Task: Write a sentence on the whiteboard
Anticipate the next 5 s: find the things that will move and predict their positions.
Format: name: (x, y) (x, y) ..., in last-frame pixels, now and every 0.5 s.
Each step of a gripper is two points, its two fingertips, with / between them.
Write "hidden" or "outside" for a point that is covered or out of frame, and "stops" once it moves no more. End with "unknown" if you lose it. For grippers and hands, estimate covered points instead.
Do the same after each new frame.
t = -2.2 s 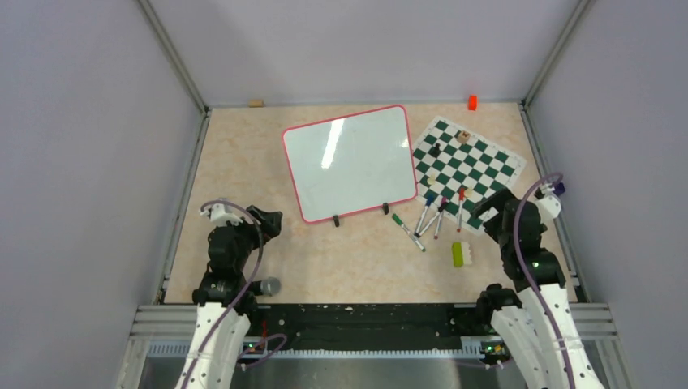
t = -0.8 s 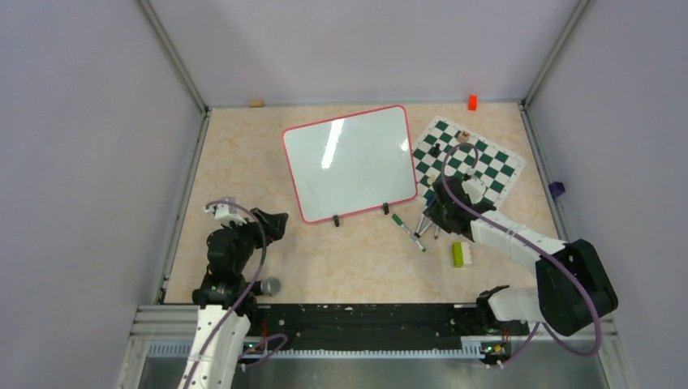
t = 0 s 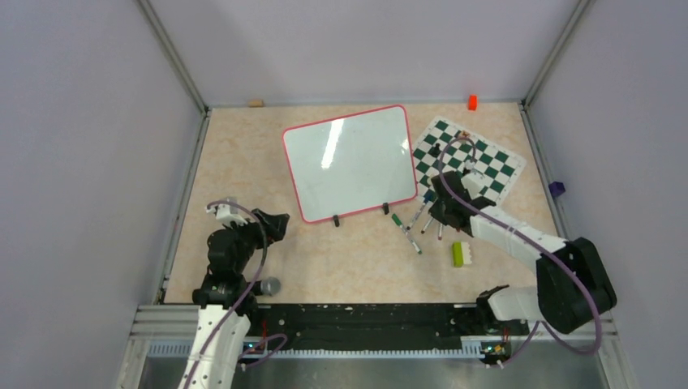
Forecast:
black marker: (433, 216) (406, 213) (393, 223) (382, 230) (376, 230) (375, 231) (375, 231) (370, 222) (368, 211) (369, 199) (369, 195)
black marker cap: hidden (401, 192) (383, 203) (371, 212) (364, 213) (363, 214) (363, 214) (356, 207) (351, 199) (349, 189) (349, 186)
robot's left gripper: (267, 221)/(286, 214) (305, 221)/(315, 223) (354, 217)/(364, 214) (364, 212)/(374, 209) (373, 211)/(377, 209) (373, 212)/(374, 212) (371, 215)/(373, 215) (369, 212)/(370, 212) (352, 188)/(352, 188) (353, 181)/(353, 181) (352, 179)/(352, 179)
robot's right gripper: (435, 211)/(436, 212) (400, 209)/(401, 208) (389, 219)/(390, 219) (380, 228)/(380, 228) (372, 229)/(372, 229) (372, 231)/(372, 231) (371, 230)/(372, 230) (369, 227)/(376, 219) (376, 200)/(381, 197) (373, 191)/(373, 191) (372, 192)/(373, 191)

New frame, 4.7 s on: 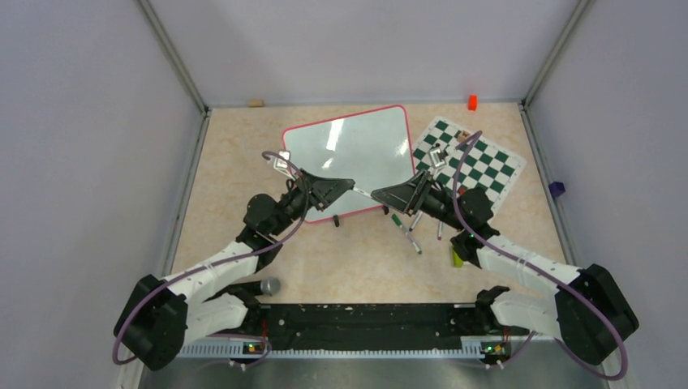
black marker: (369, 196) (369, 195) (370, 193) (372, 196) (387, 197) (406, 191) hidden hidden hidden hidden hidden
black marker cap: (348, 186) (350, 185) (352, 185) (348, 183) (333, 179) (332, 185) hidden hidden hidden (428, 234) (428, 234)
robot's left gripper: (353, 180)/(353, 180) (355, 178)/(355, 178) (359, 179)/(359, 179) (359, 179)/(360, 178) (314, 161)/(314, 161) (359, 197)/(360, 197) (413, 215)/(415, 215) (427, 228)/(429, 229) (413, 227)/(434, 237) (400, 207)/(423, 219) (336, 202)/(362, 210)
robot's right gripper: (372, 191)/(373, 191) (369, 193)/(369, 194) (367, 193)/(367, 193) (366, 192)/(366, 192) (380, 203)/(381, 203) (433, 174)/(435, 174) (479, 192)/(481, 193) (484, 193)/(487, 194) (476, 198)/(478, 199) (464, 210)/(466, 210) (442, 228)/(445, 228)

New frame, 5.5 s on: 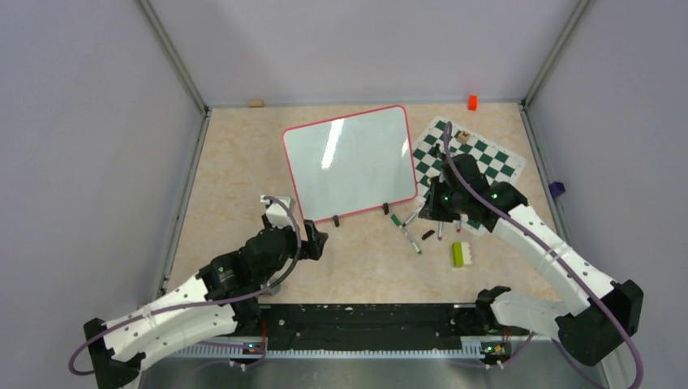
robot's left gripper: (299, 229)/(326, 233) (294, 215)/(321, 219) (277, 191)/(300, 188) (268, 177)/(284, 171) (269, 180)/(284, 176) (284, 183)/(293, 181) (291, 183)/(295, 179) (301, 186)/(307, 188) (303, 181)/(307, 185) (302, 169)/(304, 171) (300, 166)/(302, 169)
robot's right gripper: (422, 214)/(425, 214) (430, 199)/(432, 199) (424, 187)/(426, 187) (420, 177)/(422, 177) stops

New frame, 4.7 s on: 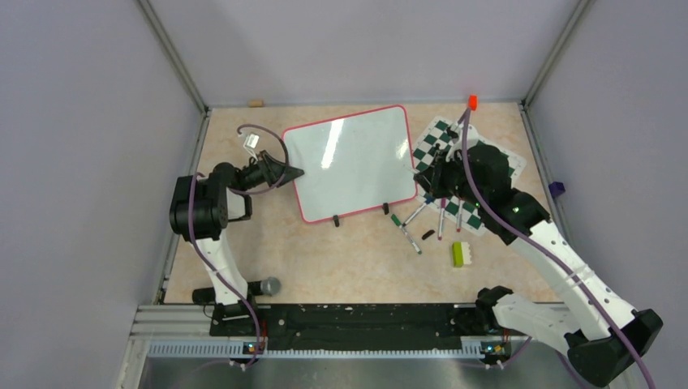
black marker: hidden (423, 180) (419, 179) (419, 179) (420, 179) (423, 178) (423, 177) (418, 172) (414, 168) (411, 164) (398, 142)
robot's left gripper: (301, 168)/(303, 170) (295, 161)/(299, 166) (291, 156)/(294, 163) (294, 161)/(297, 169) (294, 162)/(297, 169) (294, 159)/(298, 170) (287, 157)/(291, 162) (289, 162)/(290, 164) (294, 159)/(294, 161) stops
robot's right gripper: (418, 175)/(420, 174) (414, 174)/(417, 173) (411, 175)/(413, 174) (411, 175)/(413, 174) (412, 174)/(414, 174) (416, 170)/(418, 169) (416, 170)/(418, 170) (411, 164)/(413, 164) (406, 164)/(408, 163) (406, 163)/(409, 163) (390, 139)/(392, 139)

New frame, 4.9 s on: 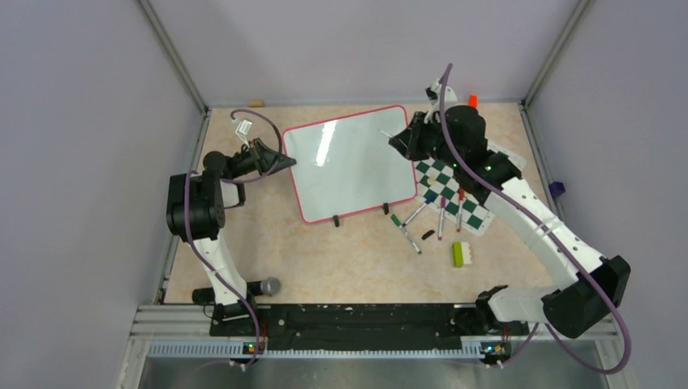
black marker: (400, 142) (404, 149) hidden hidden (425, 163) hidden hidden hidden hidden hidden hidden
robot's right gripper: (392, 140)/(394, 139) (395, 147)/(397, 147) (427, 151)/(429, 151) (440, 165)/(442, 166) (415, 155)/(417, 155) (380, 144)/(382, 144) (316, 133)/(318, 132) (304, 142)/(306, 141) stops

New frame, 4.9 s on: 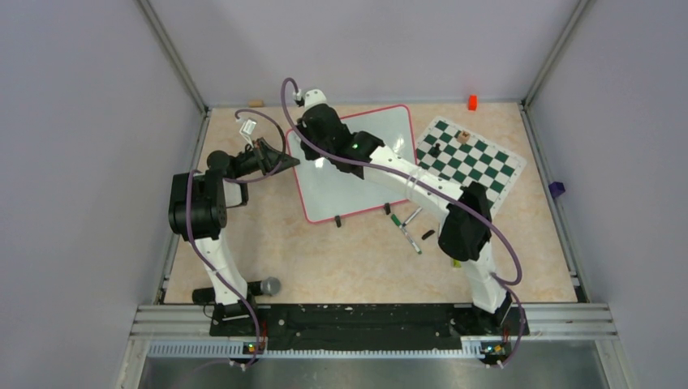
robot's right gripper: (302, 145)/(304, 144) (302, 146)/(304, 145) (303, 157)/(305, 156) (302, 155)/(304, 154) (301, 151)/(303, 150) (302, 151)/(304, 150) (303, 150)/(305, 149) (315, 148)/(317, 147) (315, 141)/(317, 140) stops

